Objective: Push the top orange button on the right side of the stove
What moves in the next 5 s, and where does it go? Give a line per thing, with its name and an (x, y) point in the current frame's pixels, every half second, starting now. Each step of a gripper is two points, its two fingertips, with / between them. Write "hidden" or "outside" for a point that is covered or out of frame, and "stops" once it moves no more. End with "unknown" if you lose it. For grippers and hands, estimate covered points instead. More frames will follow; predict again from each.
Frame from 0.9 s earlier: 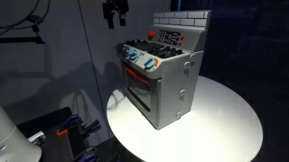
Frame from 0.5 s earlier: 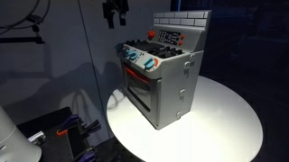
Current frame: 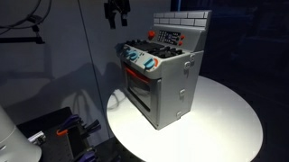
gripper: (124, 26)/(114, 29) (133, 24)/(123, 27) (148, 23)/(139, 26) (162, 23)/(153, 25) (174, 28)/(165, 27) (178, 33)/(170, 31) (177, 34)/(170, 32) (180, 36)/(173, 33) (185, 39)/(178, 36) stops

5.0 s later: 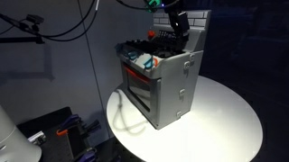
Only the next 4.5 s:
gripper: (186, 42)/(179, 37) (186, 42)/(180, 38) (188, 42)/(181, 38) (189, 43)/(182, 38) (191, 43)/(184, 38) (191, 43)/(184, 38) (188, 44)/(181, 39) (181, 43)/(174, 40) (172, 42)/(163, 39) (159, 36)/(150, 34)

